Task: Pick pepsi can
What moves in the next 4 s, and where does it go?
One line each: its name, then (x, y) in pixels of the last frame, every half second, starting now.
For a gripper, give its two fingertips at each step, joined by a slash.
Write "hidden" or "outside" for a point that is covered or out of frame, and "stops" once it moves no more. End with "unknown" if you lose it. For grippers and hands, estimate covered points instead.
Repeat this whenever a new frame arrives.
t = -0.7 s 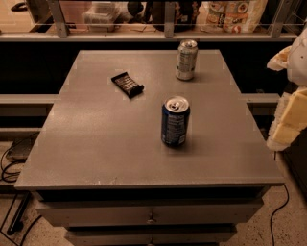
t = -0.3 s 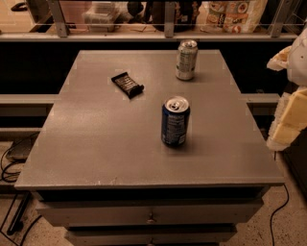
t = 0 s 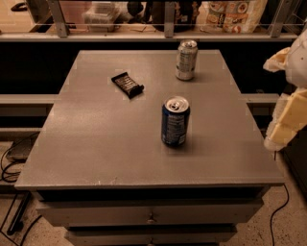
blue Pepsi can: (175, 121) (175, 121) (175, 121) (175, 121) (175, 121) (175, 121) (174, 118) (175, 105) (179, 77)
robot gripper: (264, 67)/(270, 146) (232, 68)/(238, 144) (221, 67)/(226, 142) (214, 69)/(215, 140) (201, 71)/(200, 137) (184, 82)/(183, 137) (176, 90)/(173, 130) (174, 84)/(171, 114) (177, 53)/(174, 86)

